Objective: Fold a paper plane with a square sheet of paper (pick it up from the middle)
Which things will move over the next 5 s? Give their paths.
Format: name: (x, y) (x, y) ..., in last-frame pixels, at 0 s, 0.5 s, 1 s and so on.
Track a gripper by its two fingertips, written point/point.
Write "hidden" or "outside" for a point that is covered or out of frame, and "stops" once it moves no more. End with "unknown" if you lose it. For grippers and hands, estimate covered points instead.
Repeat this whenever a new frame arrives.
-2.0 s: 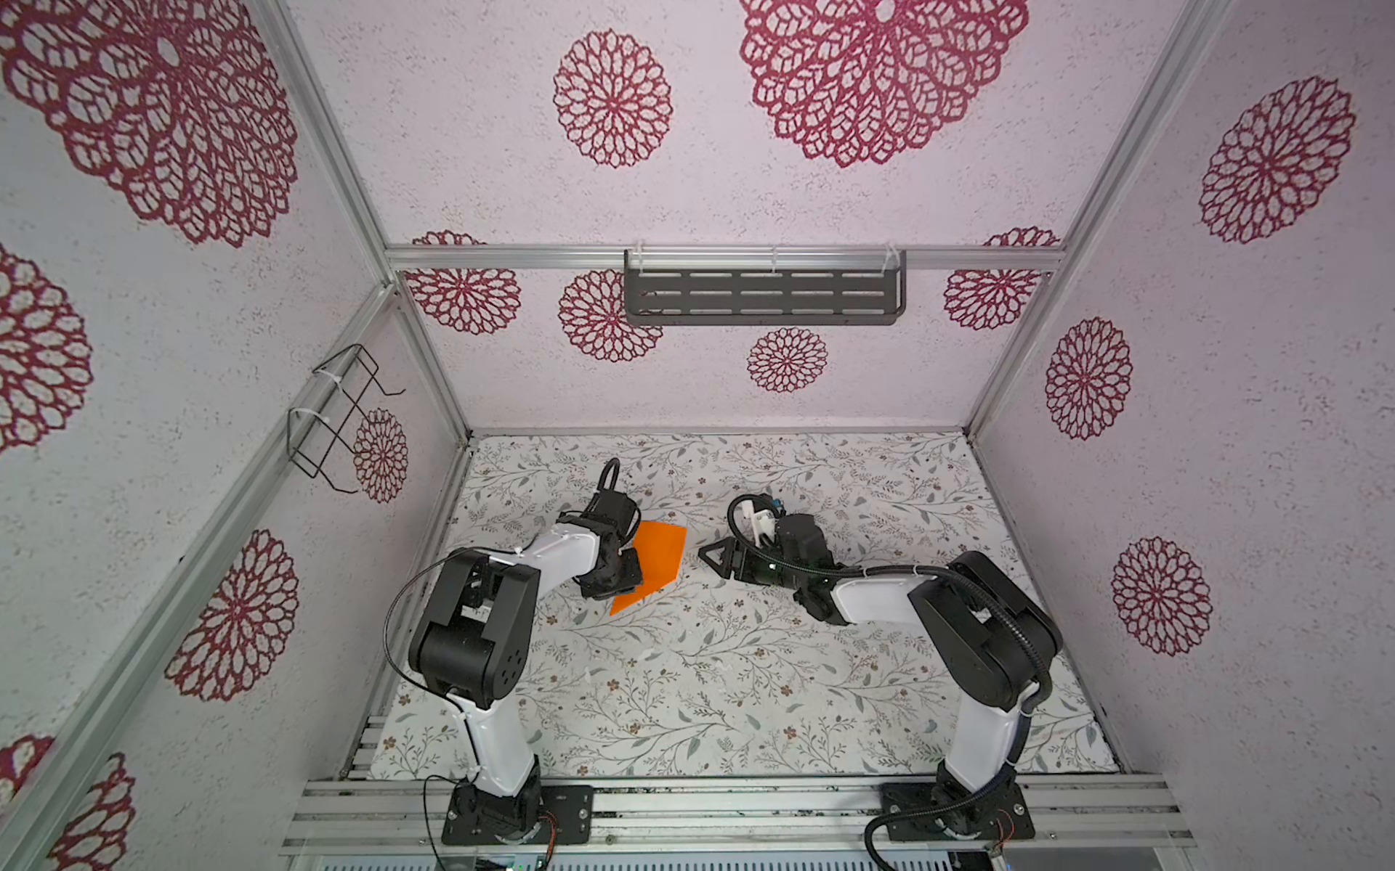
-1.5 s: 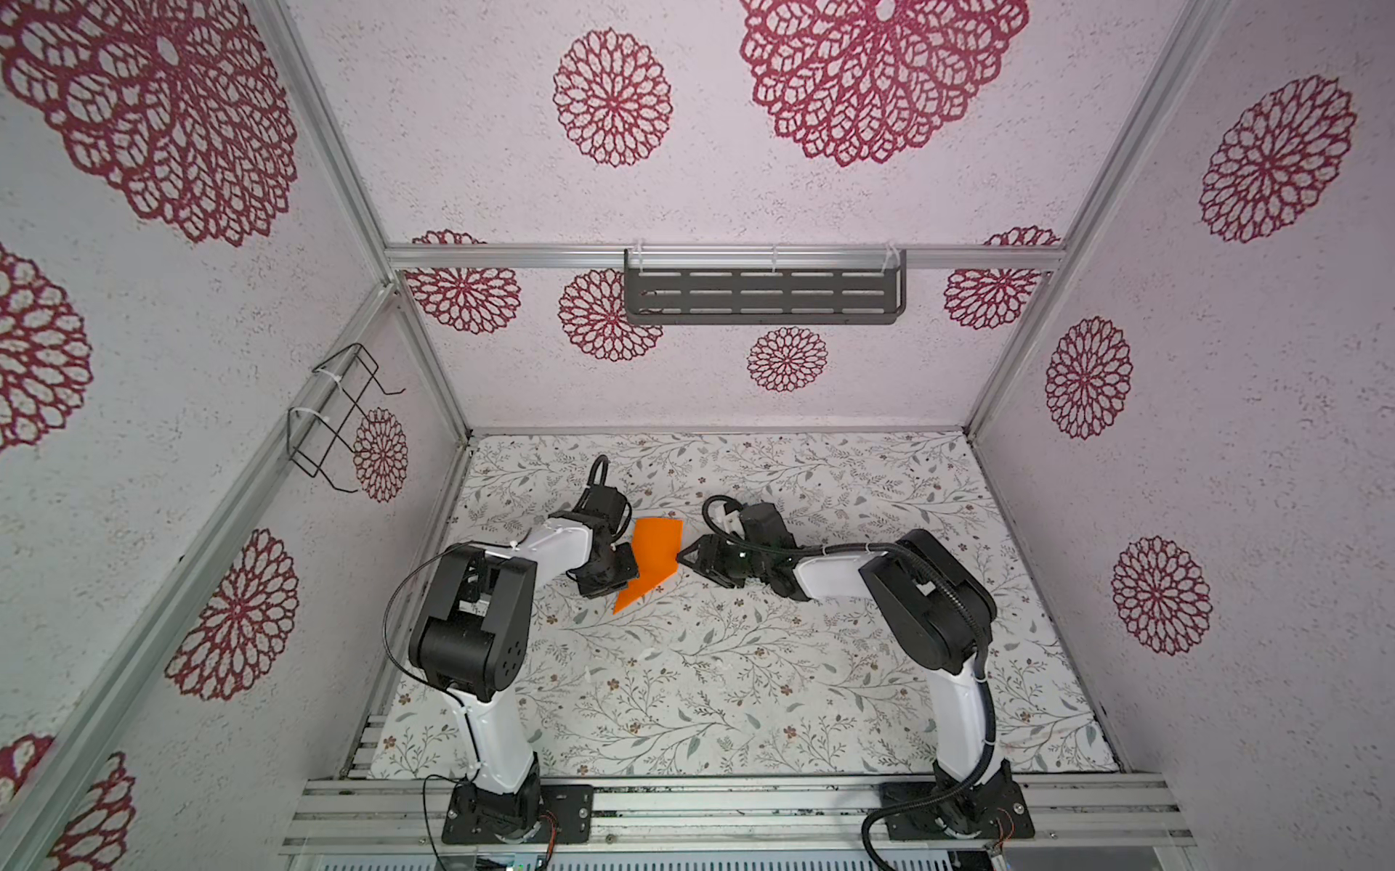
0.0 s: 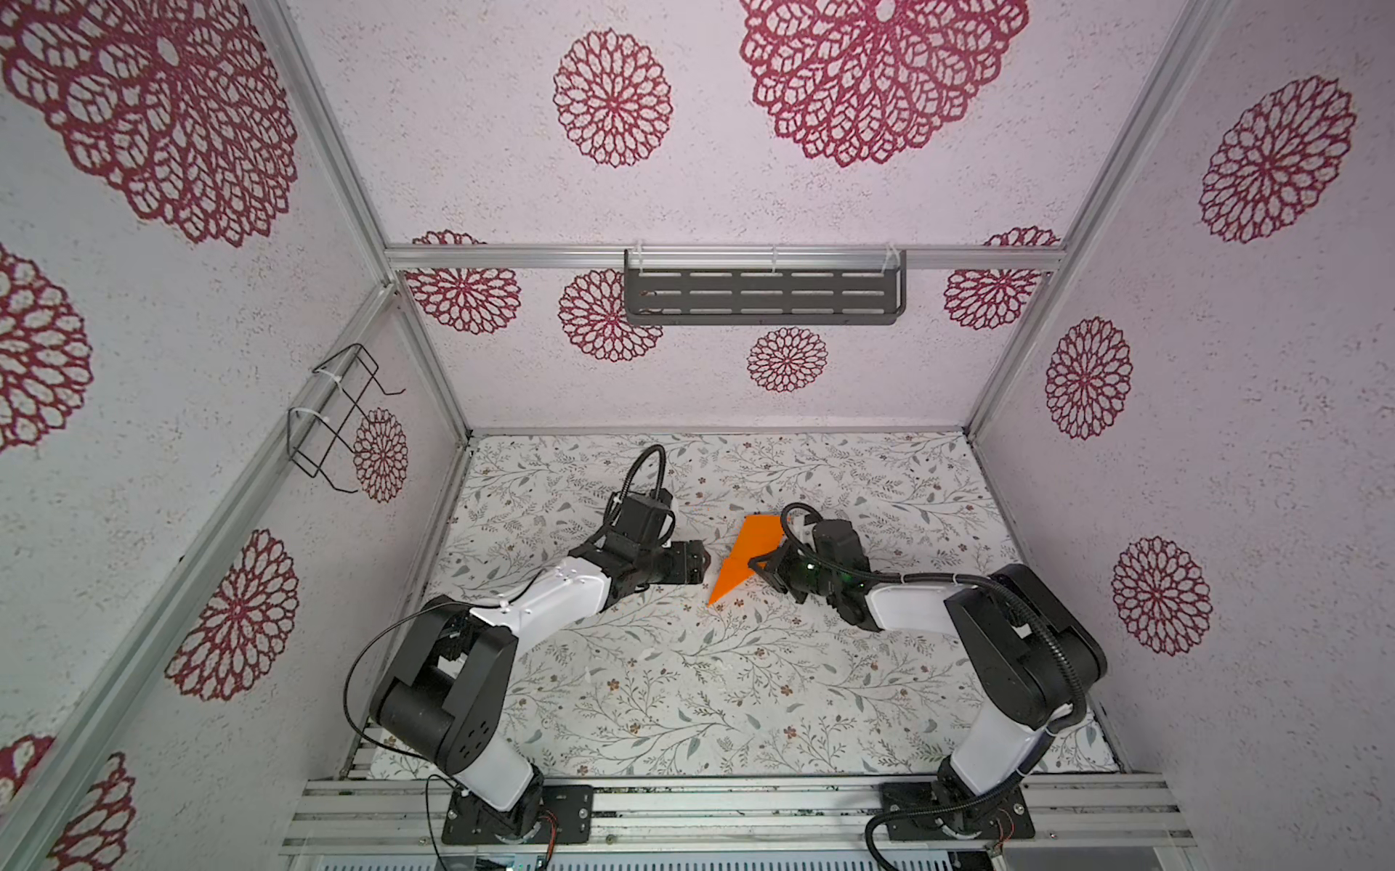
orange folded paper: (748, 553) (763, 557) (776, 560) (776, 564) (778, 566) (780, 573) (782, 575) (763, 572) stops
robot's left gripper: (672, 561)/(710, 561) (727, 560)/(758, 584) (743, 572)/(761, 596) (751, 578)/(759, 590) (757, 582)/(758, 585) (757, 594)/(758, 595) (762, 593)/(763, 594) (753, 586)/(753, 586) stops
robot's right gripper: (750, 562)/(751, 563) (766, 567)/(766, 568) (766, 568)/(766, 569) (764, 572)/(764, 574) (767, 569)/(776, 590) (796, 546)/(813, 575) (817, 561)/(839, 588) (820, 565)/(842, 589) (808, 564)/(829, 586) (792, 567)/(808, 584) (756, 572)/(765, 580)

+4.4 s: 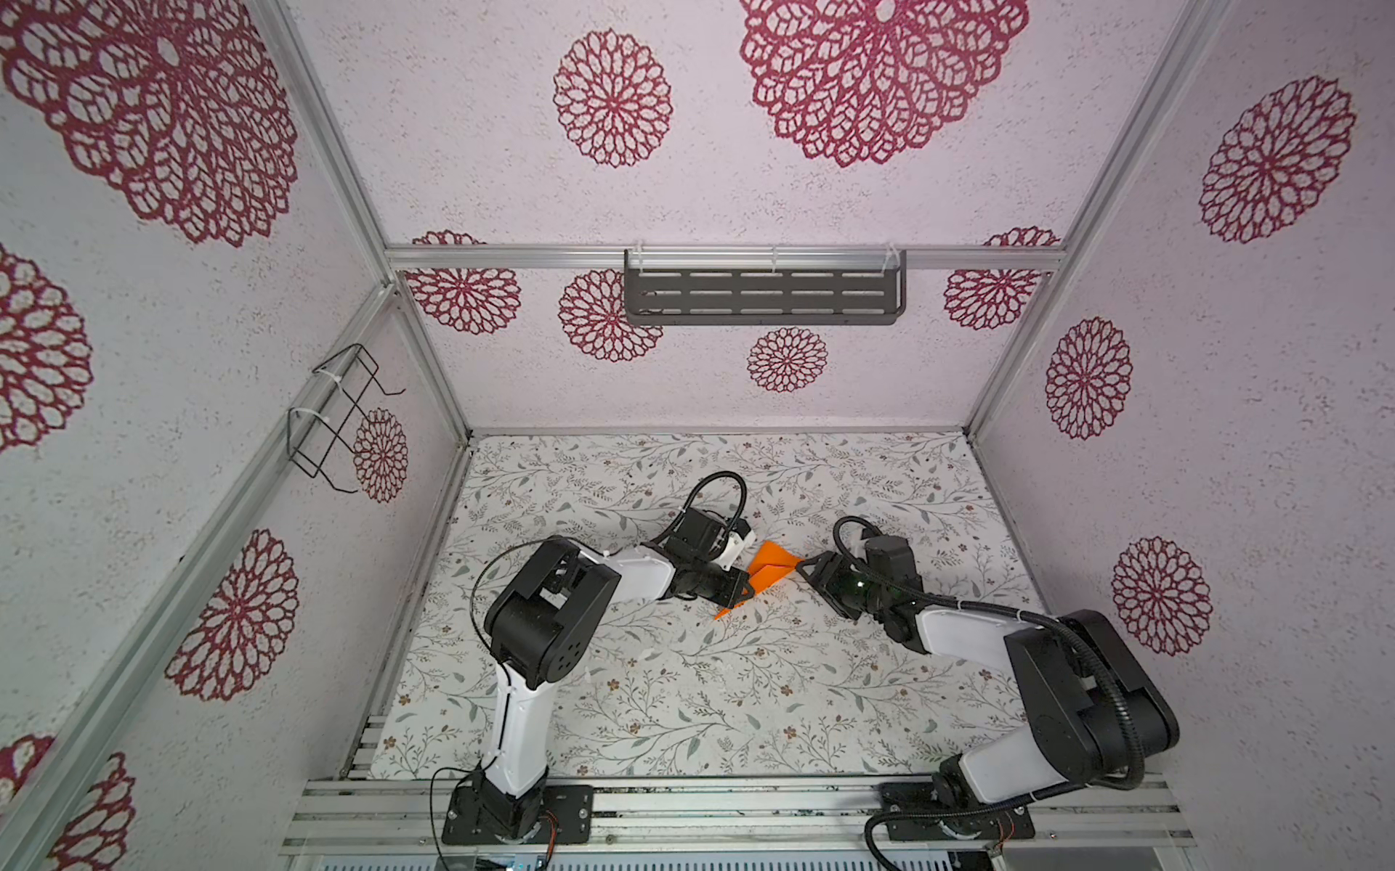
robot's left gripper: (752, 594)/(752, 594) (749, 592)/(749, 593) (747, 592)/(748, 592) (745, 591)/(747, 591) (741, 591)/(746, 592) (728, 597)/(732, 597) (721, 604)/(725, 604) (712, 592)/(721, 593) (738, 578)/(741, 579) (736, 597)/(736, 597) (731, 598)/(732, 598)
robot's right gripper: (798, 566)/(815, 584) (762, 573)/(772, 582) (748, 569)/(755, 576) stops

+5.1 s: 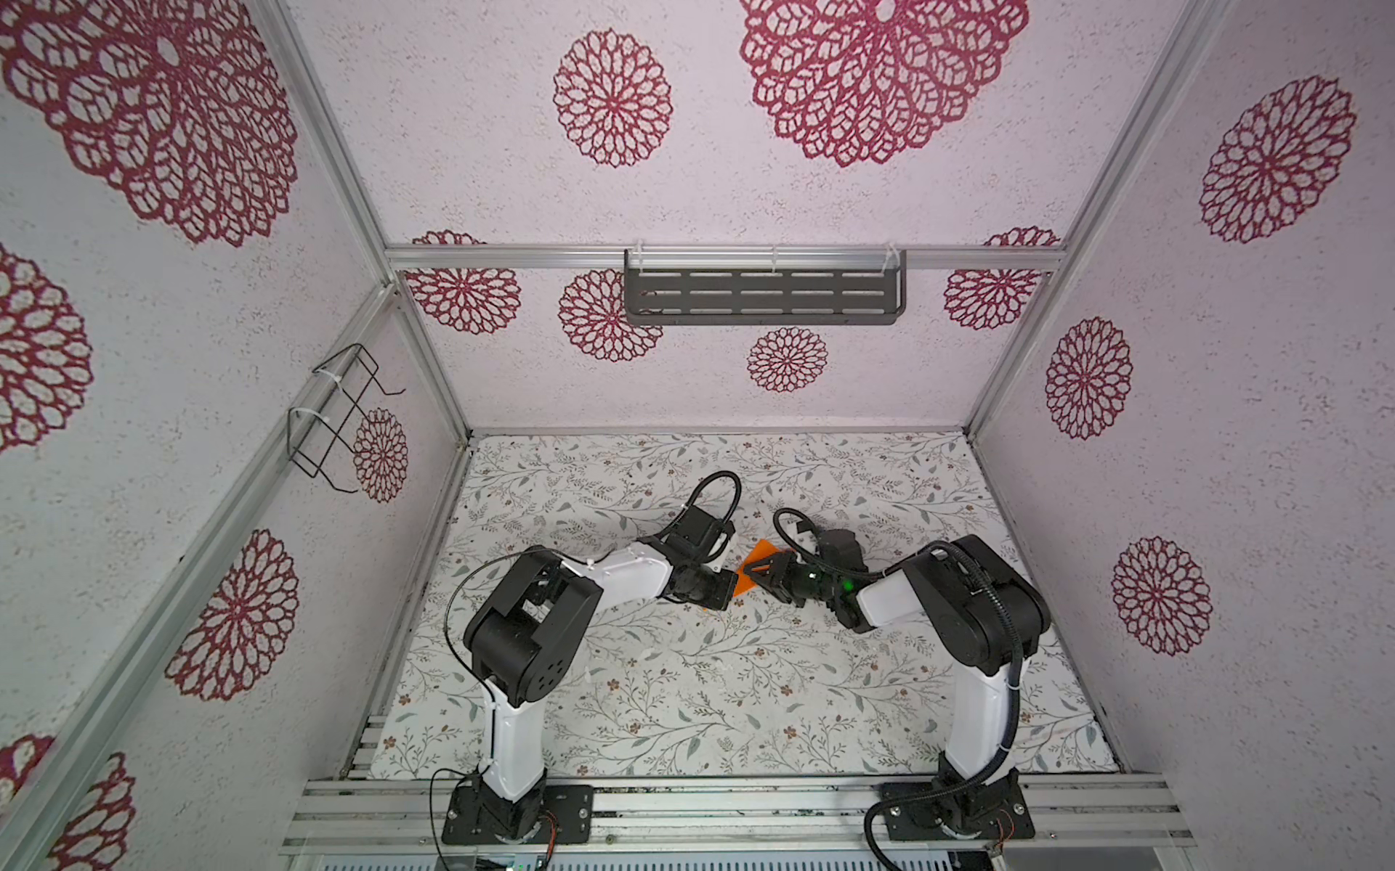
robot's left gripper: (729, 597)/(730, 597) (719, 603)/(721, 604) (728, 583)/(732, 584) (723, 591)/(727, 592) (717, 593)/(718, 593) (708, 601)/(709, 602) (701, 605)/(702, 606) (727, 583)/(729, 584) (727, 598)/(728, 599) (721, 599)/(721, 599) (701, 613)/(701, 614)

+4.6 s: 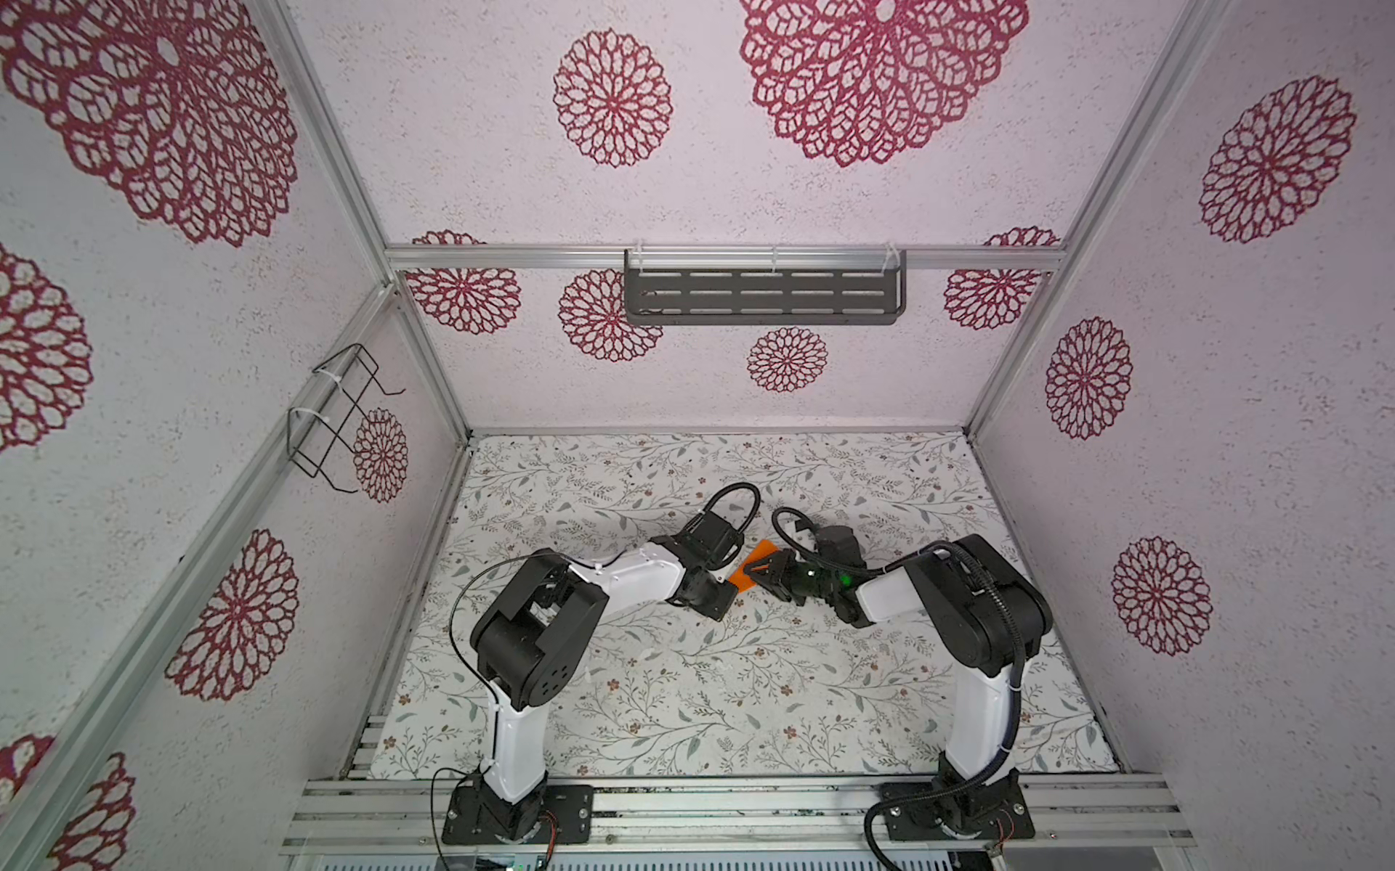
robot's left gripper: (716, 602)/(717, 602) (699, 614)/(699, 615) (713, 596)/(713, 596) (717, 608)/(717, 609) (715, 608)/(716, 609) (715, 608)/(716, 608) (715, 608)/(716, 609) (715, 608)/(716, 609) (715, 608)/(715, 609) (717, 594)/(727, 597) (645, 527)/(693, 523)
robot's right gripper: (746, 569)/(753, 576) (747, 570)/(753, 576) (734, 584)/(740, 589) (736, 589)/(739, 590) (726, 600)/(728, 600) (766, 577)/(767, 578) (795, 555)/(797, 556) (749, 583)/(751, 584) (774, 579)/(775, 580) (816, 550)/(821, 554) (790, 552)/(813, 564)

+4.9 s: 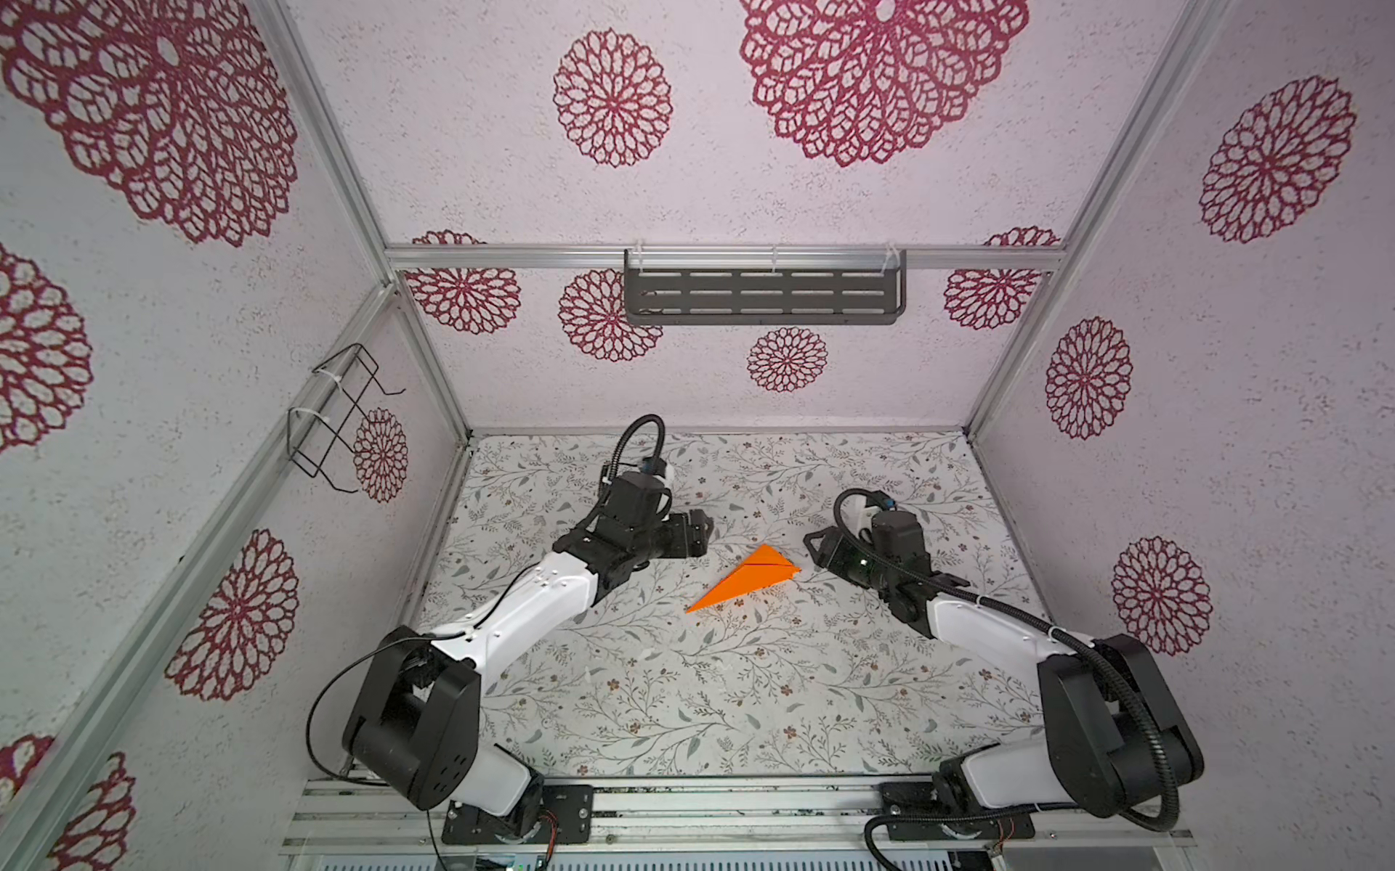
orange folded paper: (748, 577) (746, 579) (744, 581) (743, 583) (742, 584) (741, 586) (741, 584) (740, 584) (728, 578) (702, 574) (675, 584)
robot's left gripper: (669, 526)/(711, 525) (597, 538)/(650, 529) (600, 541)/(651, 535) (609, 543)/(660, 538) (695, 575)/(725, 582) (722, 581)/(743, 588) (722, 589)/(742, 596) (721, 595)/(741, 603) (726, 596)/(729, 598) (680, 576)/(681, 576) (651, 591)/(660, 592)
robot's right gripper: (805, 539)/(824, 549) (745, 563)/(772, 580) (752, 581)/(772, 598) (765, 595)/(766, 596) (767, 595)/(768, 596) (765, 592)/(766, 593) (764, 590)/(765, 591) (761, 587)/(762, 588) (758, 585)/(767, 592) (784, 550)/(811, 567) (785, 563)/(813, 580)

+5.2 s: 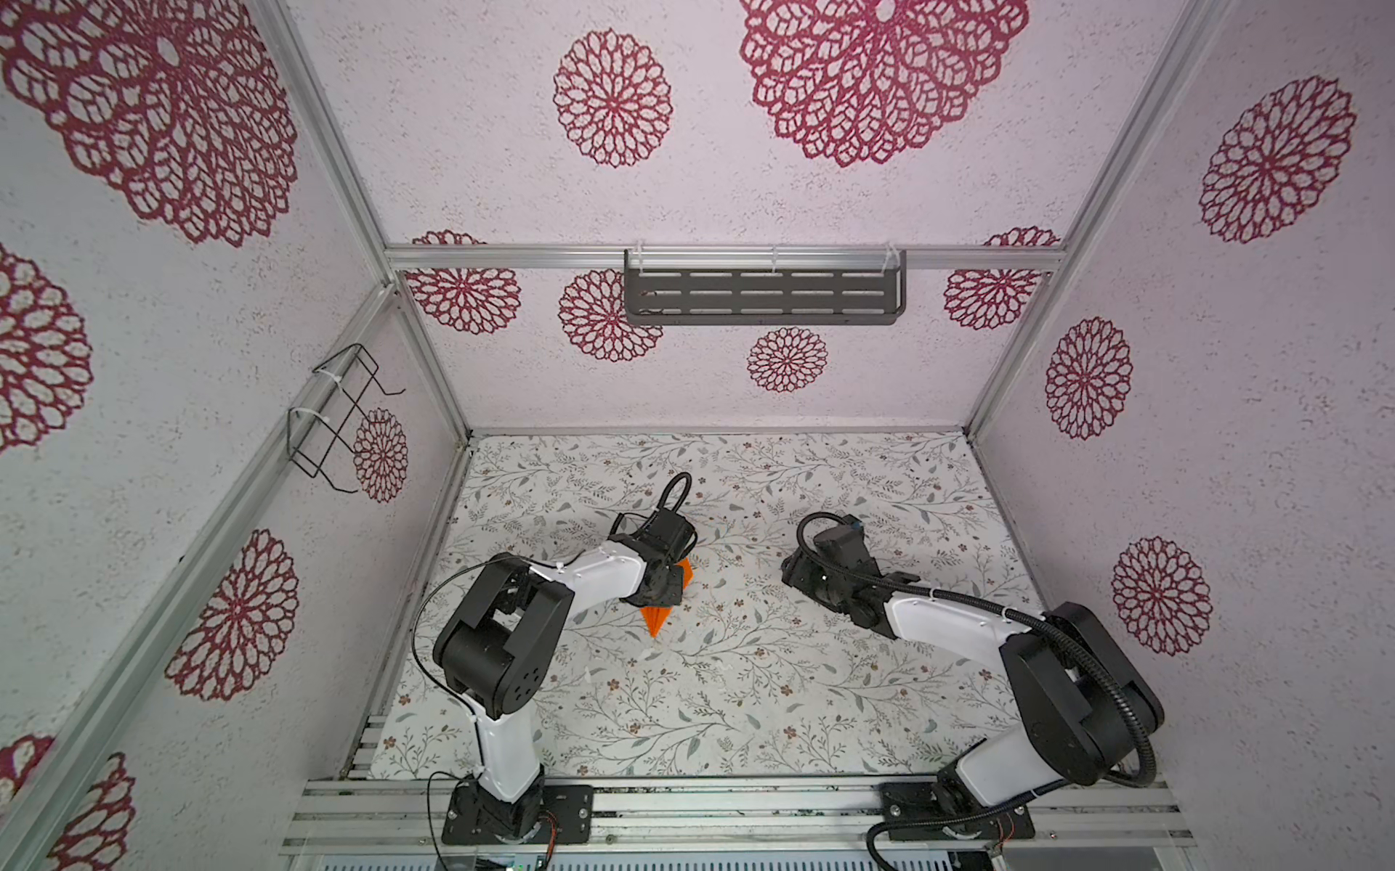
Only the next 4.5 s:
orange folded paper: (665, 588) (669, 566) (687, 529) (690, 517) (690, 509) stops
robot's left gripper: (649, 592)/(662, 593) (663, 569)/(666, 569) (683, 534)/(685, 534) (685, 520)/(691, 520) (666, 494)/(693, 491) (511, 525)/(566, 506) (449, 590)/(503, 563) (481, 548)/(535, 535) (483, 544)/(536, 532) unknown
robot's right gripper: (785, 563)/(813, 580) (786, 562)/(815, 578) (809, 533)/(850, 547) (817, 535)/(857, 549) (830, 514)/(877, 529) (900, 528)/(959, 543) (901, 564)/(958, 570) (890, 550)/(944, 553) (890, 549)/(944, 551) unknown

